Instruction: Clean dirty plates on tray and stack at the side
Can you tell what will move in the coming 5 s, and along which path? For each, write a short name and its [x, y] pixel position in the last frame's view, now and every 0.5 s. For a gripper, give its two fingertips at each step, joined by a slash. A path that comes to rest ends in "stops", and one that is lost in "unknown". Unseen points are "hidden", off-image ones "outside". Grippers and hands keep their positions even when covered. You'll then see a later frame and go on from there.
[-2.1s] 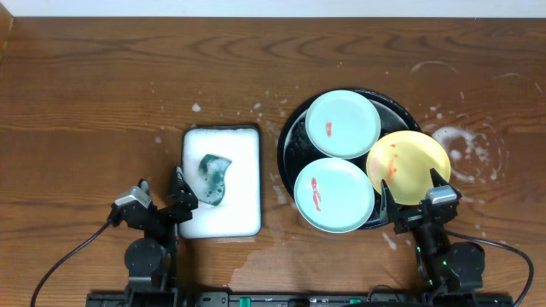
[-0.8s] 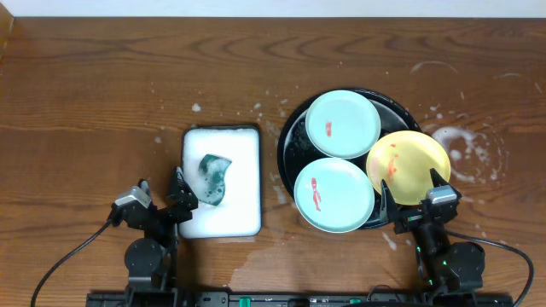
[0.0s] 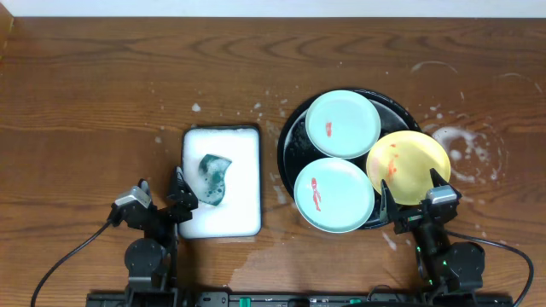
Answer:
green and yellow sponge: [212, 179] [212, 179] [212, 179] [212, 179] [212, 179] [212, 179] [211, 180] [213, 178] [219, 168] [219, 168] [214, 172]
robot's left gripper: [146, 181]/[176, 169] [152, 179]/[183, 169] [153, 168]/[188, 158] [168, 162]/[204, 148] [204, 170]/[224, 167] [212, 174]/[215, 173] [194, 173]/[220, 170] [211, 188]/[213, 188] [203, 166]/[227, 162] [219, 169]/[221, 169] [209, 167]/[212, 167]
robot's right gripper: [384, 180]/[430, 171] [383, 180]/[426, 171] [387, 174]/[432, 158] [367, 137]/[407, 135] [356, 142]/[389, 141] [357, 145]/[389, 144] [356, 145]/[389, 144] [356, 145]/[389, 144] [356, 147]/[389, 146] [359, 159]/[391, 159] [367, 186]/[384, 188]

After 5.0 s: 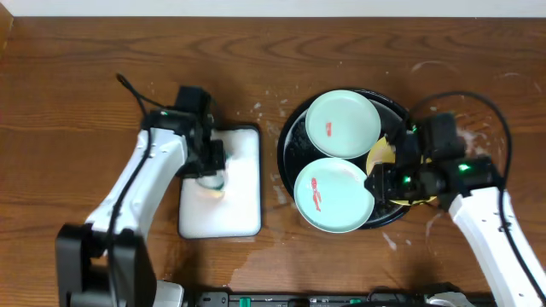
green and yellow sponge: [214, 173] [223, 159] [255, 159] [288, 159] [319, 164] [331, 163] [329, 153] [335, 157] [328, 160] [321, 155] [347, 171]
mint green plate: [334, 195] [332, 194] [327, 184] [329, 175] [333, 171] [336, 167] [336, 165] [341, 168] [341, 169] [338, 166] [341, 170]
mint green plate: [343, 124] [344, 123] [358, 122] [368, 121] [371, 120] [375, 119] stops
yellow plate: [408, 167] [409, 166] [411, 177] [414, 181] [420, 177] [421, 178] [420, 180] [428, 173] [428, 171] [423, 176] [427, 169]
round black tray: [352, 159] [352, 158] [356, 156] [359, 154] [361, 153] stops
robot's left gripper: [210, 169]/[212, 169] [219, 162]/[221, 162] [250, 160]/[252, 160] [299, 162]/[302, 162] [320, 161]/[322, 161] [321, 164]/[323, 164] [309, 153]/[312, 153] [342, 167]/[344, 167] [320, 166]/[322, 165] [315, 158]/[317, 158] [348, 179]/[350, 179]
robot's right gripper: [367, 184]/[384, 186] [363, 192]/[374, 193] [361, 178]/[361, 178] [372, 174]/[372, 174] [373, 173]/[373, 173] [373, 172]/[373, 172] [372, 172]/[372, 172] [379, 169]/[379, 169] stops

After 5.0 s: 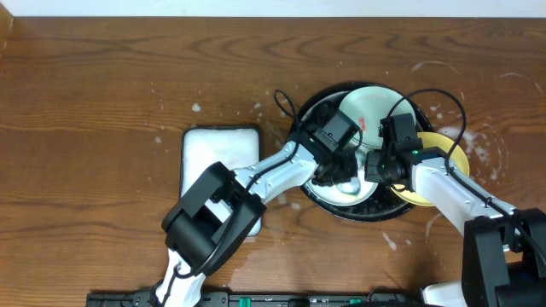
green and yellow sponge: [347, 171] [329, 170] [334, 148] [336, 155] [338, 162] [303, 152] [249, 145] [213, 169] [206, 183] stops
mint green plate: [341, 170] [339, 165] [338, 160] [341, 163] [343, 165] [343, 165] [343, 166] [351, 161] [354, 156] [351, 153] [357, 151]
yellow plate: [427, 169] [421, 178] [418, 184] [424, 181] [430, 177] stops
robot's left gripper: [348, 179]/[350, 179] [319, 173]/[321, 172] [306, 144]/[308, 145] [343, 161]/[345, 161] [344, 172]/[346, 172] [305, 152]/[308, 152] [239, 141]/[242, 141] [194, 171]/[209, 166] [186, 175]/[218, 164] stops
robot's right gripper: [378, 169]/[378, 169] [375, 170]/[375, 170] [372, 170]/[372, 170] [380, 168]/[380, 168] [381, 168]/[381, 168] [379, 169]/[379, 169] [380, 170]/[380, 170] [390, 154]/[390, 154] [397, 136]/[397, 136] [373, 140]/[373, 140] [377, 139]/[377, 139]

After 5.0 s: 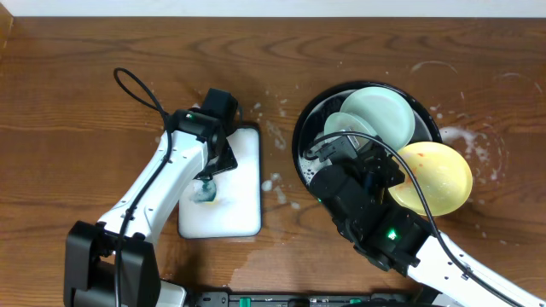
mint green plate: [357, 151] [357, 151] [359, 152] [360, 153] [360, 152] [358, 151] [356, 147] [379, 146] [458, 136] [504, 141] [502, 157]
robot's right gripper: [377, 139]/[377, 139] [378, 138]/[378, 138] [377, 136]/[377, 136] [376, 135]/[376, 135] [376, 135]/[376, 135] [376, 135]/[376, 135] [384, 135]/[384, 135] [412, 132]/[412, 132] [527, 142]/[527, 142] [543, 169]/[544, 175] [492, 134]/[505, 152]

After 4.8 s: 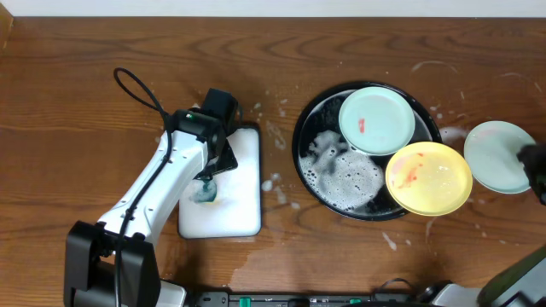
yellow plate: [429, 178] [429, 178] [429, 178] [429, 178] [424, 173] [408, 149] [359, 162] [358, 171] [362, 172] stops
robot's right gripper: [529, 147]/[539, 167] [452, 166]/[473, 180] [464, 178]/[483, 189] [466, 193]/[480, 201] [465, 192]/[465, 192] [465, 170]/[465, 170] [392, 166]/[392, 166] [395, 168]/[407, 170] [391, 143]/[400, 144] [391, 129]/[403, 129] [397, 121]/[411, 123]

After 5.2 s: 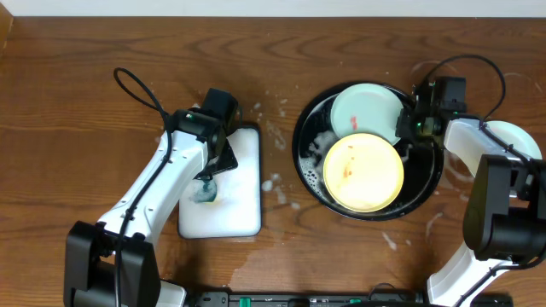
green and yellow sponge: [206, 183] [206, 183] [206, 183] [206, 183] [206, 183] [206, 183] [207, 183] [212, 178] [234, 159] [320, 159] [333, 172]
mint green plate: [368, 118] [375, 100] [382, 98] [383, 97] [388, 98] [392, 98] [392, 98] [392, 98] [392, 98] [398, 101] [393, 105]
yellow plate: [363, 172] [363, 174] [363, 178] [364, 179] [360, 175] [356, 171] [355, 171] [355, 171] [355, 171] [349, 171] [336, 169]
robot's left gripper: [185, 175]/[218, 164] [185, 175]/[219, 164] [185, 176]/[218, 164] [184, 178]/[218, 167] [185, 180]/[218, 169] [185, 170]/[211, 164] [192, 180]/[212, 174] [204, 185]/[207, 184] [235, 150]/[238, 149] [323, 153]/[326, 153] [334, 170]/[336, 170]
robot's right gripper: [403, 123]/[403, 123] [411, 100]/[411, 100] [406, 107]/[419, 110] [392, 160]/[408, 163] [396, 171]/[396, 171] [391, 171]/[391, 171] [390, 171]/[390, 171] [390, 172]/[390, 172] [390, 172]/[390, 172] [384, 172]/[384, 172] [370, 172]/[370, 172]

